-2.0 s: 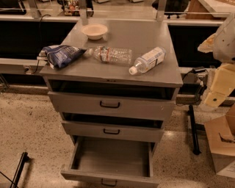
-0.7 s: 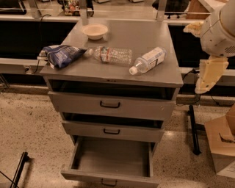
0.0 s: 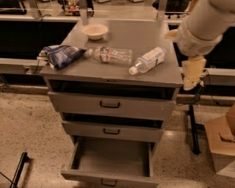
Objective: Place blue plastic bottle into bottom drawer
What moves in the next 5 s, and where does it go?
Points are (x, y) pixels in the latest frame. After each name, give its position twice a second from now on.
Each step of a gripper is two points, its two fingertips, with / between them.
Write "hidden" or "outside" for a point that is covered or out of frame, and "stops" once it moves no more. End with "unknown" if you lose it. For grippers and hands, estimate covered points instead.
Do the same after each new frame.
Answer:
blue-labelled plastic bottle: (149, 61) (149, 61) (149, 61) (150, 61) (152, 62) (155, 62) (151, 60) (172, 65) (201, 77) (188, 90) (176, 102)
robot gripper with yellow fingers: (187, 89)/(165, 36) (176, 82)/(150, 38) (164, 76)/(136, 41) (161, 77)/(136, 51) (158, 78)/(137, 61) (154, 75)/(140, 61) (150, 73)/(137, 59) (167, 78)/(158, 63) (192, 88)/(189, 71) (179, 100)/(177, 82) (166, 112)/(164, 92)

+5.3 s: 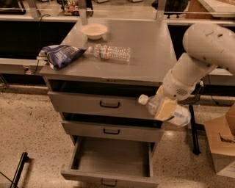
blue-labelled plastic bottle: (167, 111) (163, 112) (160, 119) (156, 142) (156, 146) (140, 154) (128, 155) (128, 157) (127, 160) (124, 158) (121, 159)
robot gripper with yellow fingers: (158, 119)/(155, 99) (154, 121)/(152, 100) (151, 128)/(149, 107) (146, 150)/(146, 129) (147, 153)/(147, 133) (131, 160)/(134, 141) (119, 160)/(123, 143) (119, 162)/(123, 145) (118, 164)/(123, 149) (116, 161)/(121, 147) (112, 162)/(117, 148)

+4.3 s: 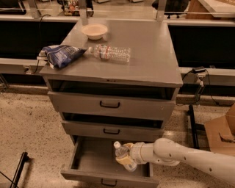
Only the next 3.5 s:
blue-labelled plastic bottle: (126, 157) (122, 158) (117, 160) (112, 161) (106, 163) stops
robot gripper with yellow fingers: (117, 160)/(122, 147) (113, 161)/(118, 148) (109, 163)/(113, 149) (104, 166)/(108, 152) (99, 168)/(102, 154) (99, 169)/(103, 154) stops

